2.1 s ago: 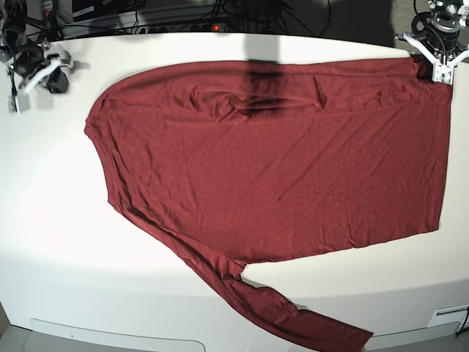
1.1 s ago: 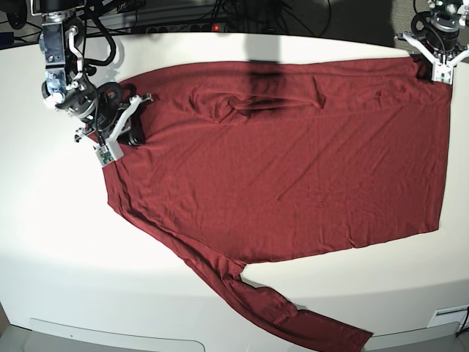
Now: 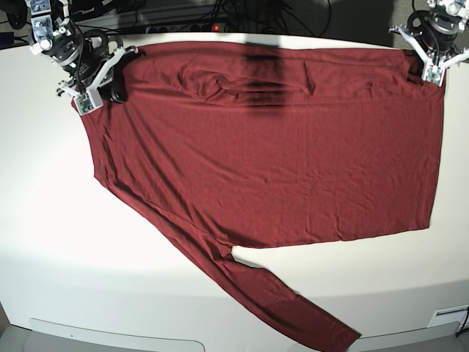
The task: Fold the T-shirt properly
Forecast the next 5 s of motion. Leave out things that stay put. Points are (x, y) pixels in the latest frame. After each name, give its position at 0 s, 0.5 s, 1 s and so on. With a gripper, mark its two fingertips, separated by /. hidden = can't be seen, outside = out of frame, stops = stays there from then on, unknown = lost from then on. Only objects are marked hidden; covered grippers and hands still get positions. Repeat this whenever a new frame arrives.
left gripper: (125, 99)/(119, 101) (132, 110)/(122, 114) (129, 142)/(117, 149) (130, 157)/(115, 166) (128, 147)/(113, 156) (127, 142)/(111, 150) (133, 156)/(117, 165) (157, 204)/(142, 217) (173, 212)/(171, 233) (172, 209)/(169, 220) (180, 211)/(178, 217)
right gripper: (410, 78)/(419, 82) (420, 118)/(433, 123) (439, 174)/(451, 179) (446, 211)/(460, 212) (429, 208)/(443, 210) (423, 208)/(435, 209) stops

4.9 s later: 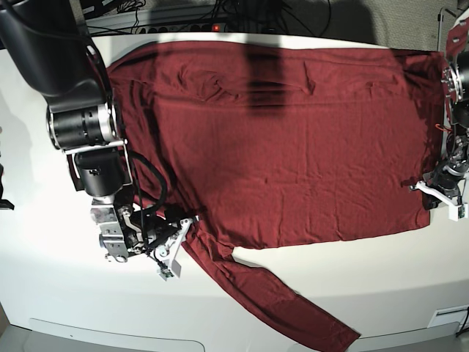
dark red long-sleeved T-shirt: (268, 150) (265, 150) (264, 150) (266, 147) (263, 138) (258, 131) (256, 126) stops
left gripper: (188, 212)/(185, 218) (149, 209)/(147, 215) (165, 216)/(163, 223) (159, 202)/(155, 209) (123, 181)/(120, 187) (111, 142)/(107, 148) (105, 114)/(99, 123) (111, 122)/(95, 135) (131, 169)/(112, 181) (166, 215)/(164, 233) (189, 225)/(189, 247)
right gripper: (425, 207)/(432, 208) (425, 207)/(432, 208) (424, 211)/(430, 213) (439, 207)/(444, 210) (449, 188)/(454, 191) (457, 153)/(461, 155) (461, 127)/(466, 130) (457, 122)/(465, 124) (449, 131)/(461, 133) (436, 142)/(453, 143) (431, 147)/(450, 147)

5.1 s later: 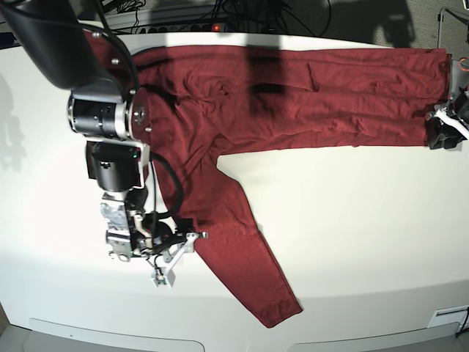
dark red long-sleeved T-shirt: (256, 125) (256, 125) (257, 125) (260, 122) (262, 117) (264, 113) (265, 111) stops
left gripper: (192, 222)/(191, 245) (196, 218)/(193, 235) (202, 219)/(200, 226) (226, 213)/(224, 219) (271, 202)/(269, 208) (311, 180)/(310, 186) (336, 141)/(335, 147) (346, 97)/(345, 104) (352, 99)/(350, 109) (347, 164)/(349, 175) (315, 176)/(317, 190)

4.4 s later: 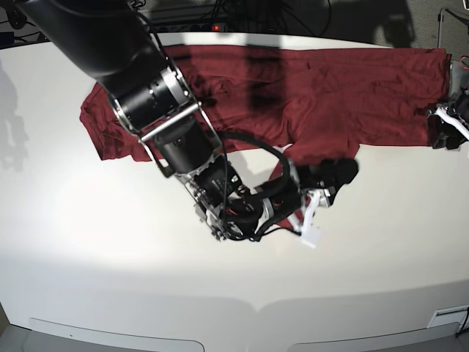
left gripper: (353, 162)/(355, 172) (322, 174)/(324, 187) (290, 186)/(292, 202) (266, 197)/(268, 214) (276, 208)/(277, 220) (286, 219)/(285, 225) (315, 190)/(314, 196) (344, 161)/(343, 167) (360, 159)/(359, 166) (376, 157)/(376, 164) (386, 155)/(387, 163)

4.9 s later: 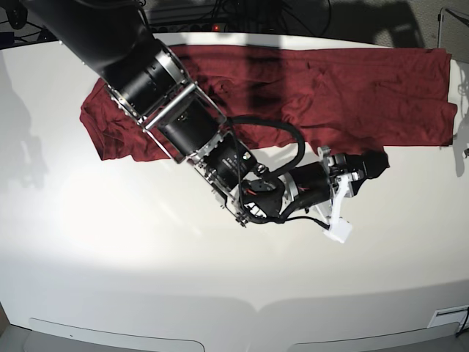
left gripper: (386, 157)/(386, 164) (388, 146)/(389, 153) (390, 135)/(392, 142) (391, 141)/(393, 149) (354, 191)/(356, 200) (258, 216)/(259, 224) (244, 207)/(244, 215) (236, 202)/(237, 211) stops
right gripper: outside outside outside outside (446, 167)/(457, 169) (413, 135)/(427, 137) (396, 125)/(406, 129) (384, 120)/(392, 125) (402, 127)/(417, 130) (408, 134)/(425, 137) (398, 128)/(413, 131)

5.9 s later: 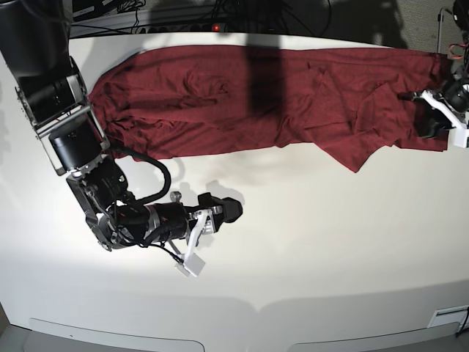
dark red long-sleeved T-shirt: (265, 101) (265, 101) (266, 101) (266, 101) (266, 101) (266, 100) (265, 100) (264, 101) (263, 101) (274, 101) (284, 101)
right gripper: (420, 134)/(435, 136) (402, 122)/(418, 125) (422, 129)/(434, 132) (442, 136)/(450, 138) (458, 136)/(464, 138) (458, 124)/(465, 127) (446, 113)/(456, 115) (432, 121)/(440, 124) (424, 126)/(430, 130) outside outside

